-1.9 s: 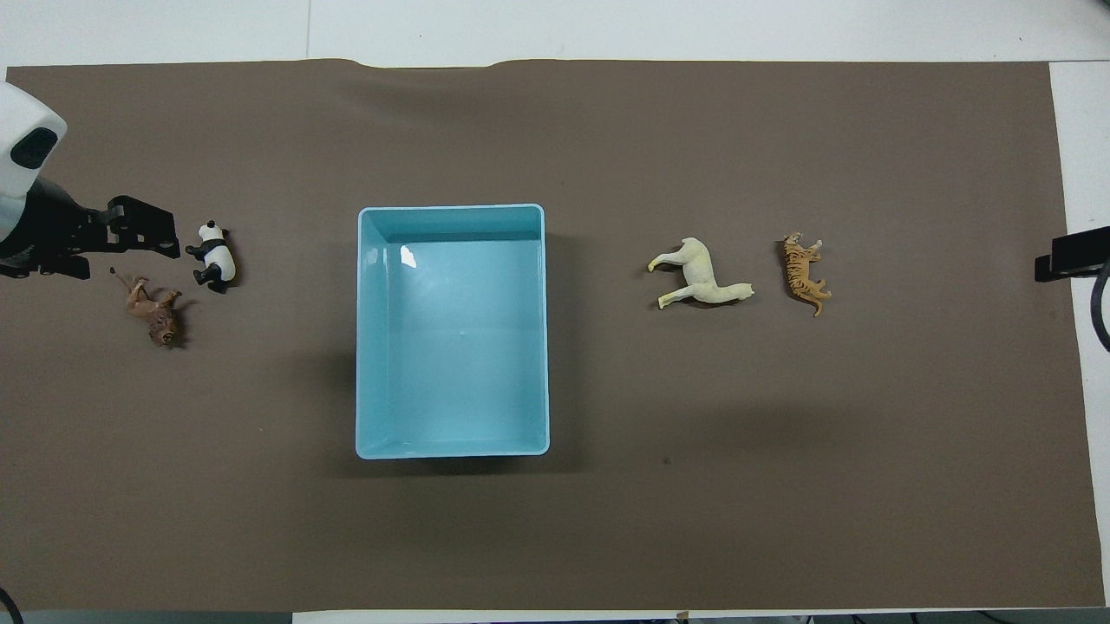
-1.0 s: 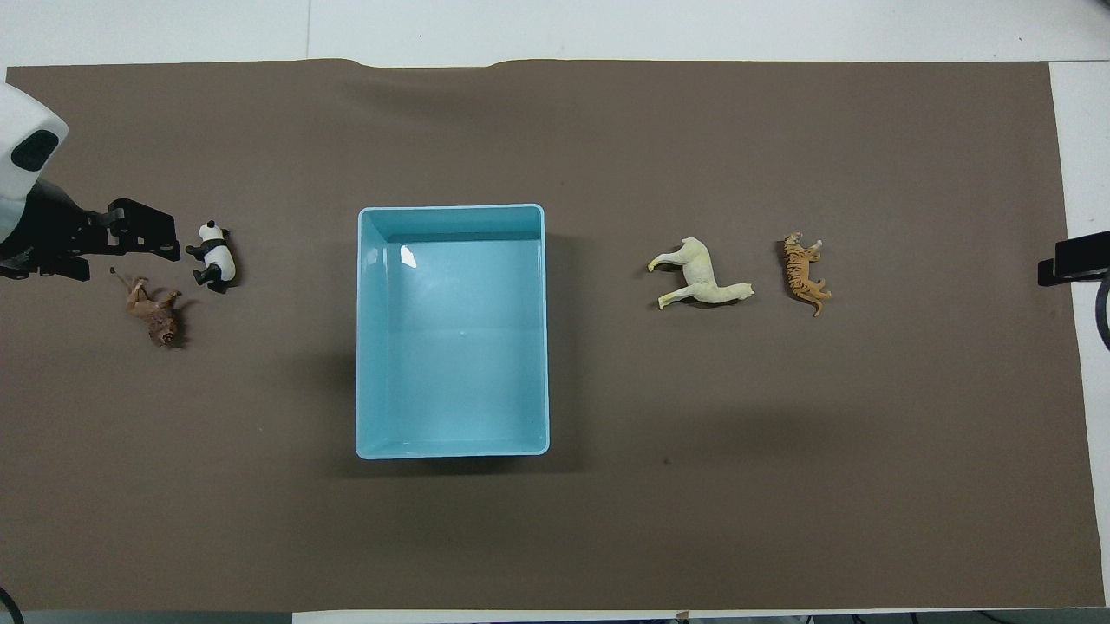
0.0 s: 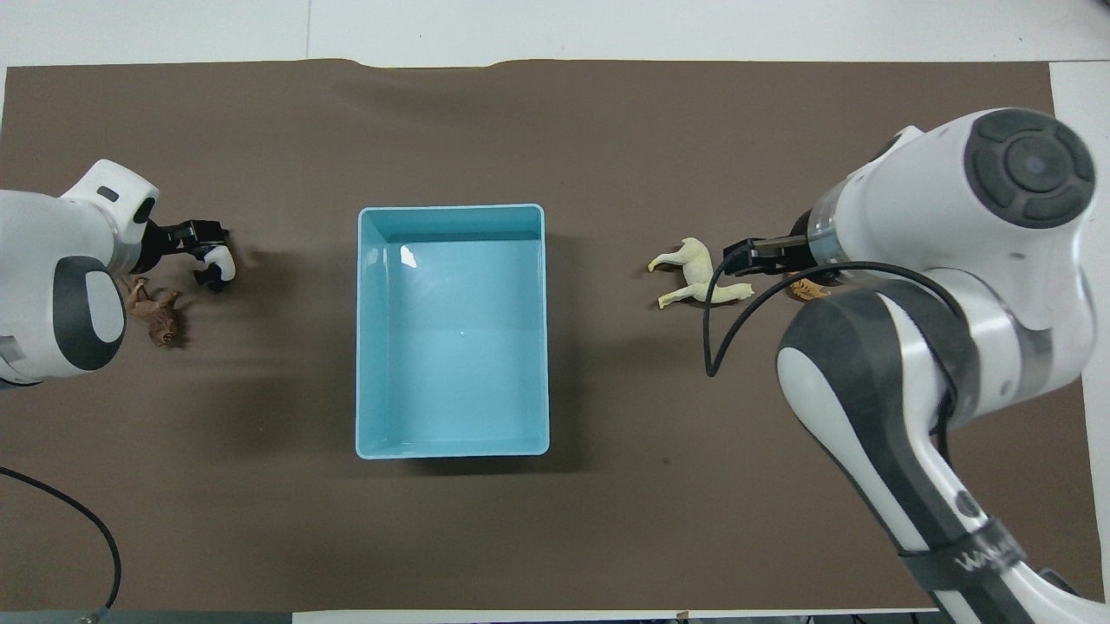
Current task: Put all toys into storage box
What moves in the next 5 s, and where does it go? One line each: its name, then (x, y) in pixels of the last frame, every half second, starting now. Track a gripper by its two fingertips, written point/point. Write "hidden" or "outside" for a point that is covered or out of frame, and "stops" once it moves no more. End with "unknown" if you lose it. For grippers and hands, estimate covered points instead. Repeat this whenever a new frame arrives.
black and white toy panda: (213, 257) (213, 257) (220, 257) (351, 266) (416, 294) (443, 320) hidden hidden hidden (449, 329) (449, 329)
cream toy horse: (699, 277) (699, 277) (699, 277) (699, 277) (699, 275) (667, 255) hidden hidden hidden (442, 277) (442, 277)
robot's left gripper: (215, 237)/(155, 251) (230, 244)/(177, 257) (233, 236)/(201, 247) (322, 210)/(288, 233) (430, 278)/(390, 306) (248, 229)/(189, 271) (150, 257)/(99, 299) (145, 285)/(101, 328) (148, 292)/(113, 341) (147, 300)/(133, 322) (154, 289)/(131, 323)
robot's right gripper: (809, 260)/(733, 264) (740, 251)/(675, 257) (731, 263)/(671, 271) (727, 269)/(671, 276) (709, 266)/(683, 270) (728, 237)/(698, 242) (537, 266)/(502, 266) (471, 291)/(437, 292) (533, 269)/(460, 262) (797, 179)/(715, 164) (858, 222)/(793, 202)

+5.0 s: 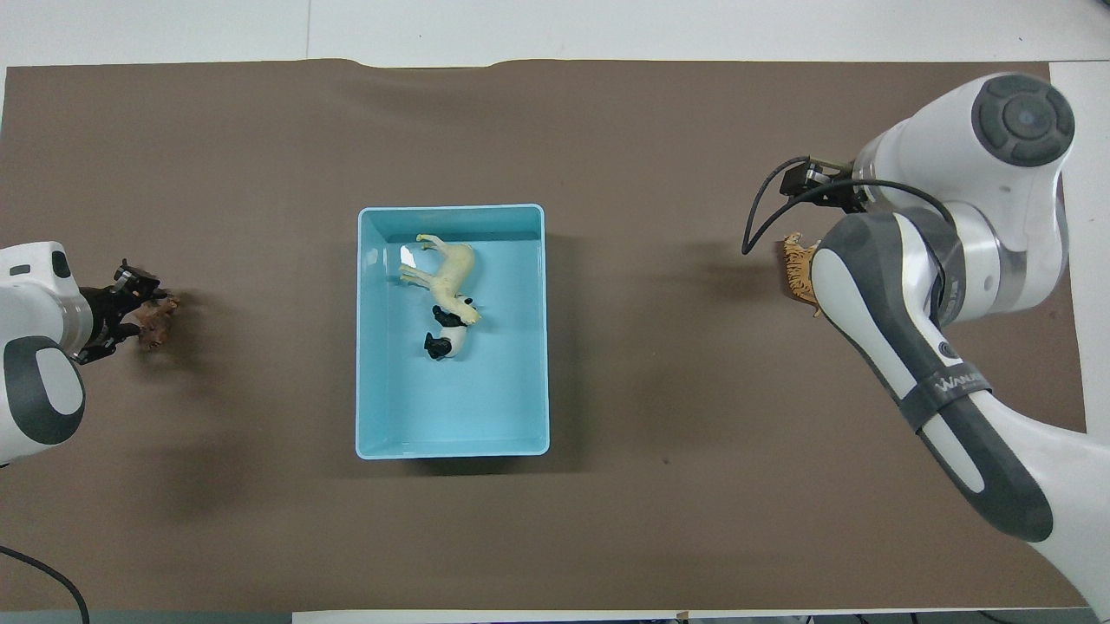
brown toy lion: (149, 315) (198, 259) (247, 203) (428, 246) (507, 279) (506, 281) (506, 281) hidden (506, 281) stops
orange toy tiger: (803, 274) (803, 274) (803, 274) (808, 268) (805, 257) hidden hidden (435, 333) stops
robot's left gripper: (152, 292)/(132, 322) (185, 275)/(175, 292) (233, 196)/(224, 217) (429, 210)/(411, 246) (365, 191)/(327, 254) (191, 230)/(121, 272) (155, 264)/(67, 291) (159, 274)/(70, 291) (164, 278)/(76, 293) (161, 281)/(71, 294) (157, 282)/(66, 295)
robot's right gripper: (859, 215)/(793, 194) (836, 267)/(778, 250) (831, 263)/(771, 258) (815, 259)/(791, 258) (812, 260)/(791, 259) (685, 216)/(659, 213) (455, 296)/(430, 294) (477, 300)/(424, 294) (633, 203)/(552, 190) (913, 130)/(822, 135) (1106, 215)/(1008, 206)

